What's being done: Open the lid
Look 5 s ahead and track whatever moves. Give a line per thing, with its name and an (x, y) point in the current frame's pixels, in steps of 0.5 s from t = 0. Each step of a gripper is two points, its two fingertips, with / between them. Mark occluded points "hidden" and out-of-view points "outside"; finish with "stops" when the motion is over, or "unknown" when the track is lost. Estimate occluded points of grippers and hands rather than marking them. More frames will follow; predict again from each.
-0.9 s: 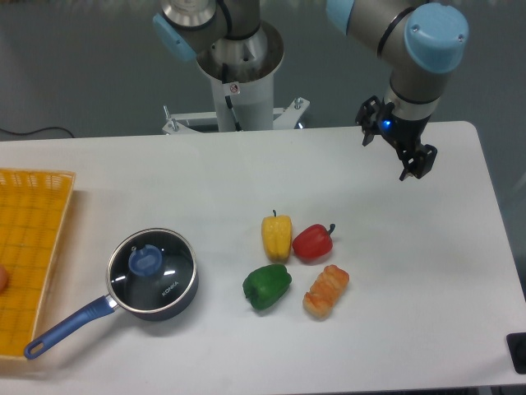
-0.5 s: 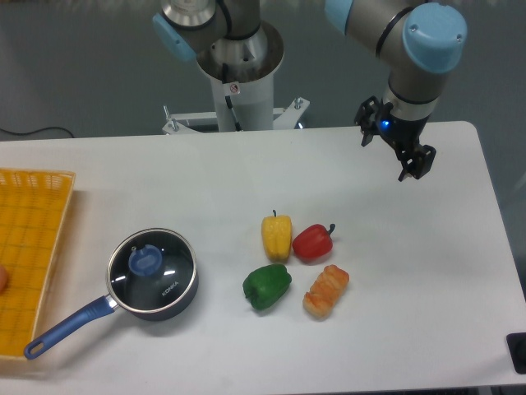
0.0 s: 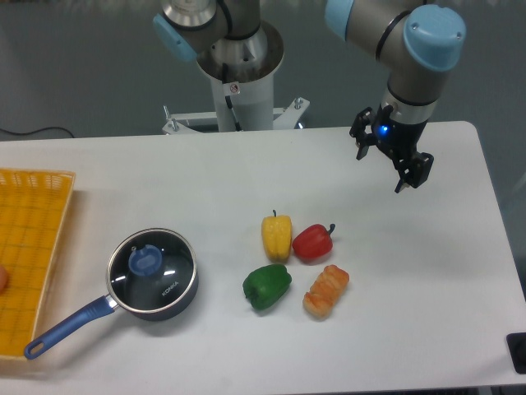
gripper: (397, 190)/(362, 160) (396, 183)/(358, 155) (358, 197)/(320, 169) (320, 204)/(281, 176) (287, 211)/(253, 180) (247, 231)/(220, 196) (218, 240)/(196, 202) (201, 256)/(179, 219) (192, 266)/(170, 229) (172, 271)/(150, 236) (168, 276)/(146, 241)

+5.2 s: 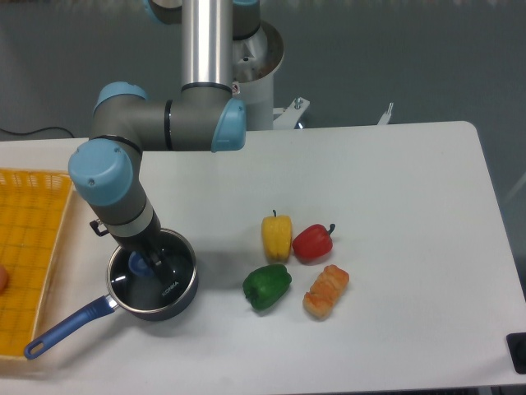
glass lid with blue knob: (151, 271) (151, 271) (151, 271) (151, 271) (151, 271) (151, 271) (151, 270) (150, 268) (157, 262) (187, 254) (216, 246)
gripper: (167, 277)/(145, 242) (164, 278)/(142, 243) (165, 280)/(143, 246) (165, 283)/(143, 248) (160, 283)/(139, 250) (160, 280)/(142, 252) (159, 278)/(143, 253) (157, 275)/(142, 251) (162, 270)/(146, 246) (203, 251)/(184, 228) (235, 248)/(214, 225)

